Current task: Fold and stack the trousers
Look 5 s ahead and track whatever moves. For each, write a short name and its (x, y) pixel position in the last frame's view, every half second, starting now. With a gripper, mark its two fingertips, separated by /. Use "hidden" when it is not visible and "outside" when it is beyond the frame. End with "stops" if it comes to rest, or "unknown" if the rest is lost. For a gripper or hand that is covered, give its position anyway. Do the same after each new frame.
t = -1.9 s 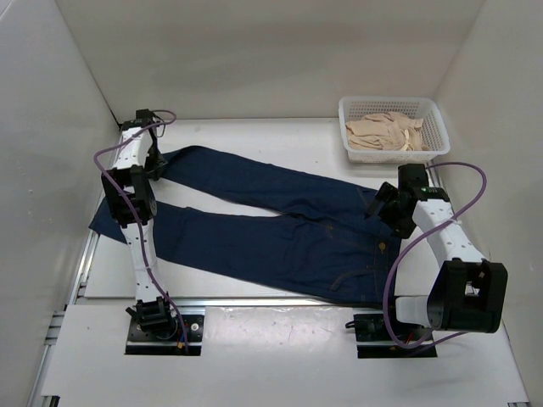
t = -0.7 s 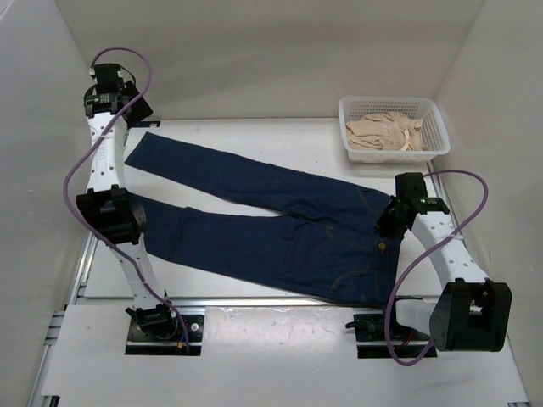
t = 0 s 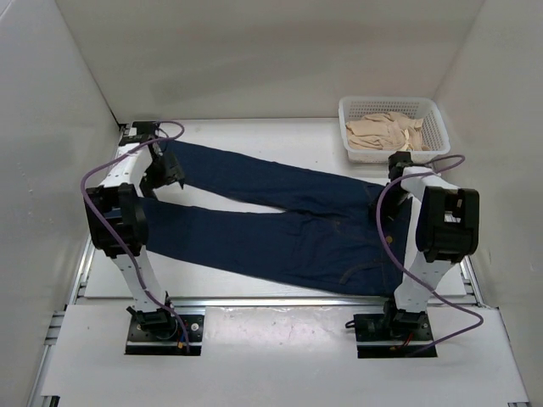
dark blue jeans: (277, 219) (277, 214) (279, 210) (279, 199) (279, 198) (279, 198) (280, 198) (284, 198) (286, 198) (286, 196) (284, 202)
robot's left gripper: (158, 199)/(180, 188) (153, 218)/(175, 205) (165, 227)/(186, 217) (172, 192)/(192, 183) (127, 196)/(147, 178) (128, 215)/(145, 197) (132, 212)/(144, 200) (134, 200)/(134, 200) (134, 190)/(134, 190) (135, 190)/(135, 190) (116, 187)/(116, 187)
robot's right gripper: (371, 218)/(379, 224) (378, 206)/(394, 220) (370, 238)/(387, 252) (369, 214)/(387, 230) (378, 208)/(396, 223) (377, 230)/(384, 236) (377, 222)/(393, 238) (373, 241)/(387, 256) (362, 262)/(372, 276) (378, 248)/(378, 248) (387, 249)/(387, 249)

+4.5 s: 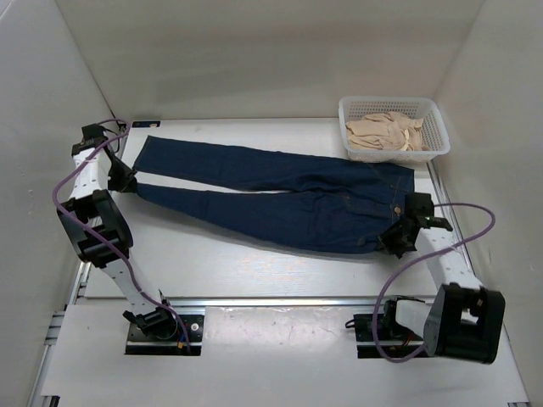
dark blue jeans: (286, 196) (284, 203) (281, 206) (302, 203) (303, 198) (302, 195) (301, 194) (301, 194) (302, 191) (309, 192) (314, 194)
robot's left gripper: (135, 190)/(135, 190) (116, 187)/(116, 187) (111, 187)/(111, 187) (146, 151)/(146, 151) (153, 141)/(153, 141) (163, 135)/(182, 122) (131, 121)/(131, 121) (148, 171)/(158, 163) (160, 167)/(173, 156) (163, 166)/(163, 166) (128, 159)/(140, 148)
robot's right gripper: (378, 248)/(378, 248) (387, 249)/(387, 249) (397, 253)/(397, 253) (399, 209)/(399, 209) (396, 192)/(396, 192) (394, 182)/(417, 199) (406, 208)/(418, 220) (382, 230)/(399, 254) (383, 231)/(388, 240) (398, 232)/(399, 234) (408, 236)/(410, 237)

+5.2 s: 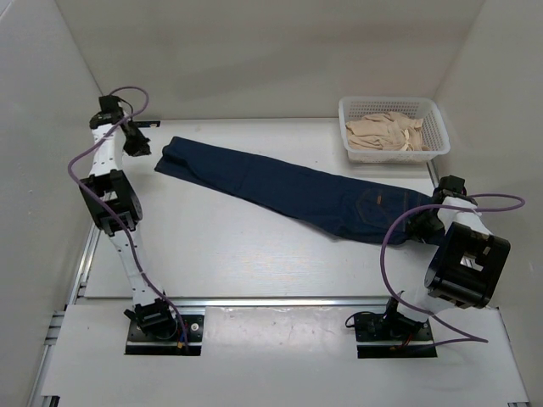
robot's left gripper: (148, 153)/(149, 153) (156, 162)/(167, 154) (171, 156)/(175, 153) (160, 147)/(160, 147) (142, 143)/(151, 136) (163, 161)/(179, 151) (169, 156)/(176, 152) (168, 154)/(168, 154) (146, 155)/(164, 144) (143, 165)/(162, 152) (151, 169)/(160, 160)
robot's right gripper: (408, 236)/(409, 237) (405, 237)/(406, 239) (405, 237)/(406, 239) (405, 237)/(406, 239) (405, 237)/(406, 239) (405, 236)/(406, 238) (405, 236)/(407, 238) (406, 236)/(407, 238) (407, 232)/(408, 233) (407, 231)/(408, 233) (403, 210)/(420, 234)

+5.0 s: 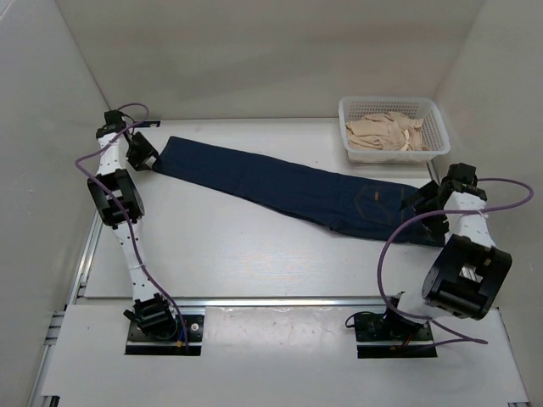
dark blue jeans: (312, 192) (307, 194) (288, 195) (287, 197) (289, 198) (290, 198) (285, 197) (280, 196) (278, 196) (283, 196) (288, 197)
robot's left gripper: (151, 169)/(160, 160) (162, 165)/(162, 165) (126, 137)/(126, 137) (199, 136)/(200, 136) (251, 149)/(252, 149) (250, 152)/(251, 152) (220, 150)/(220, 149) (148, 142)/(148, 142) (128, 125)/(129, 124) (194, 126)/(195, 125) (247, 147)/(247, 147)
robot's right gripper: (403, 210)/(420, 233) (410, 197)/(427, 221) (407, 197)/(423, 222) (404, 193)/(422, 217) (398, 196)/(415, 220) stops

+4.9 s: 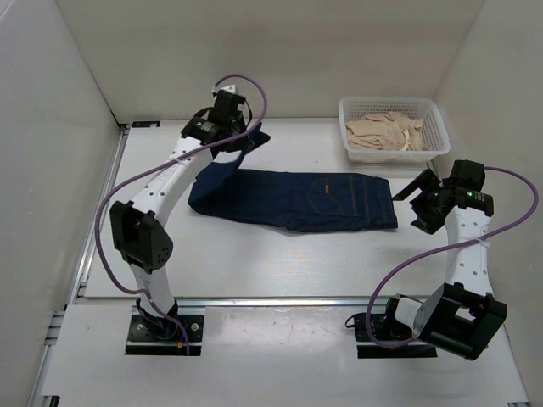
dark blue jeans: (288, 197) (290, 198) (292, 199) (292, 199) (292, 199) (273, 196) (243, 192) (253, 192) (261, 193) (268, 195) (268, 197)
robot's left gripper: (243, 144)/(244, 143) (253, 158)/(253, 158) (274, 181)/(300, 177) (187, 165)/(206, 156) (191, 201)/(205, 194) (188, 186)/(188, 186) (169, 144)/(169, 144) (232, 137)/(232, 137) (280, 151)/(280, 151) (309, 167)/(330, 162) (251, 148)/(260, 145)
robot's right gripper: (394, 199)/(412, 221) (394, 199)/(413, 221) (394, 199)/(413, 221) (394, 199)/(412, 222) (391, 200)/(409, 222) (390, 199)/(408, 221) (375, 207)/(394, 227) (378, 208)/(398, 228) (381, 212)/(402, 233) (380, 214)/(401, 235) (341, 206)/(362, 218)

